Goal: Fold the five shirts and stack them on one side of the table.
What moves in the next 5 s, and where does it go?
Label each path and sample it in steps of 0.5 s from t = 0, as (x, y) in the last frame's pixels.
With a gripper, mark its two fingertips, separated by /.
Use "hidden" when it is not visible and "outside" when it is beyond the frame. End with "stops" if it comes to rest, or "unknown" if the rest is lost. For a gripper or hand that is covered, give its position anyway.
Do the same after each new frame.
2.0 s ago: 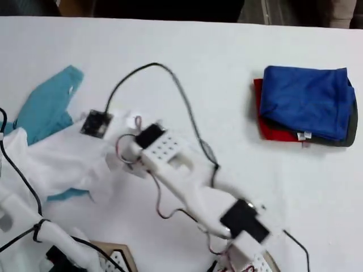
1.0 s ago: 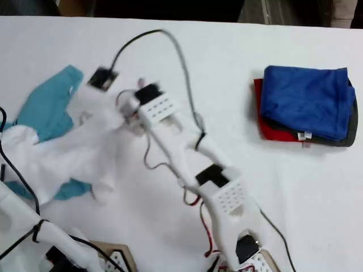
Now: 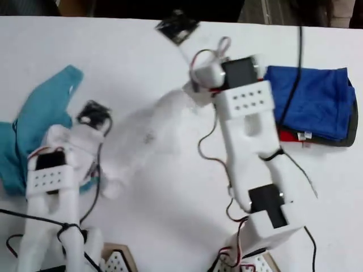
white printed T-shirt: (111, 140) (113, 144) (112, 144) (112, 145) (112, 145) (111, 145) (110, 145) (110, 144) (122, 141) (149, 133) (149, 132)
left gripper: (64, 133)/(73, 138) (54, 124)/(63, 130) (52, 126)/(61, 132) (56, 127)/(65, 133) (59, 128)/(69, 134) (63, 128)/(73, 135) (67, 130)/(76, 136) (69, 130)/(78, 137) (69, 131)/(82, 142) (71, 133)/(92, 154) (88, 139)/(113, 160)
right gripper: (190, 92)/(201, 85) (205, 91)/(228, 80) (196, 96)/(221, 84) (189, 104)/(213, 93) (181, 111)/(204, 101) (175, 118)/(196, 110) (177, 127)/(191, 121) (185, 127)/(193, 124) (209, 111)/(216, 107) (249, 84)/(257, 80) (250, 83)/(258, 79)

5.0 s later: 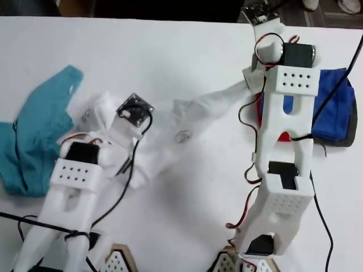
white printed T-shirt: (149, 132) (149, 132) (150, 132) (156, 131) (165, 129) (163, 141) (154, 168) (153, 180) (148, 183) stops
left gripper: (88, 139)/(113, 160) (96, 143)/(119, 164) (109, 151)/(122, 164) (101, 142)/(111, 148) (78, 119)/(90, 124) (45, 117)/(59, 121) (30, 134)/(45, 137) (62, 149)/(73, 154) (72, 174)/(86, 182) (61, 166)/(85, 179) (82, 157)/(110, 176)
right gripper: (250, 83)/(258, 79) (250, 83)/(258, 79) (250, 83)/(258, 79) (259, 75)/(268, 71) (274, 61)/(285, 58) (292, 70)/(304, 66) (290, 99)/(302, 94) (254, 125)/(263, 121) (230, 157)/(238, 153) (227, 161)/(235, 157) (227, 162)/(234, 158)

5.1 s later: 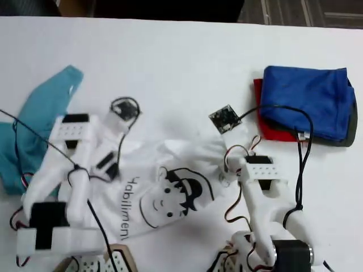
white printed T-shirt: (146, 184) (144, 178) (144, 178) (144, 178) (144, 176) stops
left gripper: (89, 157)/(116, 176) (74, 114)/(103, 125) (81, 137)/(108, 153) (87, 152)/(109, 170) (90, 138)/(97, 145) (84, 121)/(99, 132) (80, 120)/(106, 138) (79, 124)/(104, 140) (80, 123)/(103, 138) (82, 122)/(100, 133) (83, 120)/(98, 129)

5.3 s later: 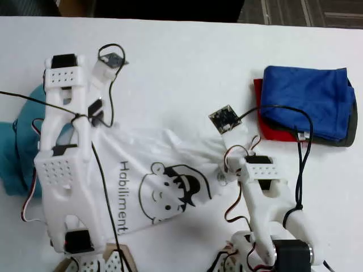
white printed T-shirt: (143, 173) (148, 162) (157, 135) (167, 140) (179, 191) (179, 178) (179, 178) (179, 193) (179, 183) (179, 194) (172, 146)
left gripper: (84, 119)/(96, 126) (83, 103)/(91, 109) (56, 83)/(67, 87) (21, 99)/(34, 101) (10, 117)/(21, 121) (10, 117)/(21, 121) (8, 120)/(19, 124) (5, 125)/(16, 129) (11, 114)/(22, 117) (10, 121)/(21, 124) (72, 58)/(82, 63)
right gripper: (227, 162)/(234, 158) (233, 132)/(241, 128) (263, 71)/(273, 66) (311, 74)/(322, 71) (358, 148)/(362, 147) (346, 110)/(357, 110) (347, 117)/(357, 117) (359, 167)/(362, 165) (346, 129)/(361, 133) (343, 133)/(358, 134) (269, 66)/(279, 62)

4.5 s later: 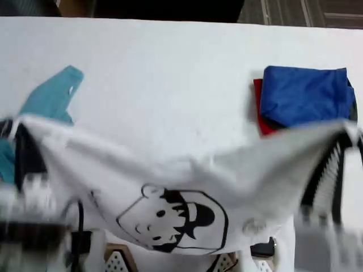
white printed T-shirt: (179, 194) (172, 146) (176, 132) (178, 122) (179, 139) (179, 153) (179, 158) (179, 159) (179, 159) (177, 157) (173, 154)
left gripper: (10, 121)/(21, 124) (72, 58)/(82, 63) (79, 47)/(88, 52) (82, 51)/(91, 56) (88, 89)/(96, 95) (92, 127)/(99, 134) (90, 163)/(98, 170) (90, 171)/(100, 179) (74, 132)/(97, 146) (72, 115)/(95, 129) (77, 114)/(94, 123)
right gripper: (343, 133)/(358, 134) (269, 66)/(279, 62) (264, 47)/(273, 42) (265, 40)/(274, 36) (259, 72)/(268, 68) (254, 112)/(262, 108) (251, 172)/(259, 167) (245, 189)/(255, 183) (251, 163)/(270, 153) (248, 148)/(268, 138) (240, 141)/(254, 133)

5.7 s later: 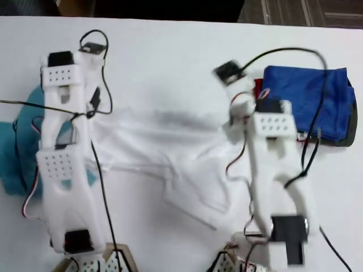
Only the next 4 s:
left gripper: (86, 112)/(94, 115) (76, 137)/(84, 141) (66, 162)/(74, 166) (73, 162)/(82, 165) (81, 162)/(89, 165) stops
right gripper: (228, 130)/(235, 126) (212, 164)/(225, 154) (197, 197)/(214, 181) (193, 193)/(210, 178) (189, 189)/(206, 175) (190, 186)/(203, 175) (187, 192)/(201, 178) (180, 200)/(196, 184) (177, 198)/(192, 182)

